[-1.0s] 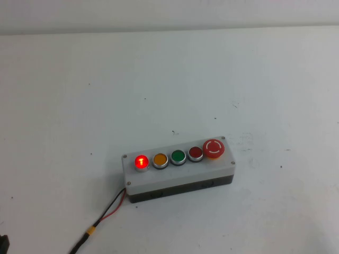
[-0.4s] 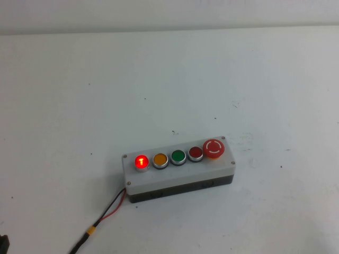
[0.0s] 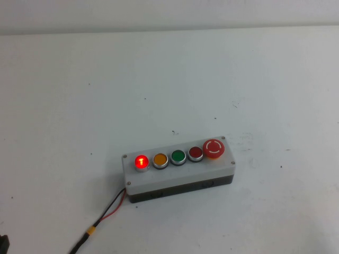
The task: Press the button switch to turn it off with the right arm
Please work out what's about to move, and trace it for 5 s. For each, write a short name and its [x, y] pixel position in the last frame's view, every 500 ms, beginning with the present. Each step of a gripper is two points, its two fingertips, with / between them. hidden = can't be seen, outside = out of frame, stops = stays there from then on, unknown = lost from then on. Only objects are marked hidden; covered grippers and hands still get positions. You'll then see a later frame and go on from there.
robot's right gripper: outside outside outside [272, 166]/[272, 166] [146, 155]/[146, 155] [143, 156]/[143, 156] [142, 156]/[142, 156] [143, 159]/[143, 159] [158, 117]/[158, 117] [287, 166]/[287, 166] [322, 169]/[322, 169]

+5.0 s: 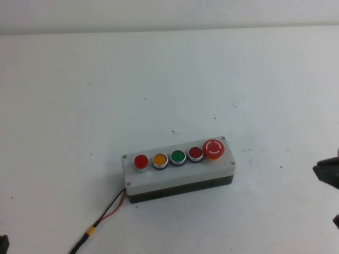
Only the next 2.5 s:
robot's right gripper: [322, 169]/[322, 169] outside outside outside stops

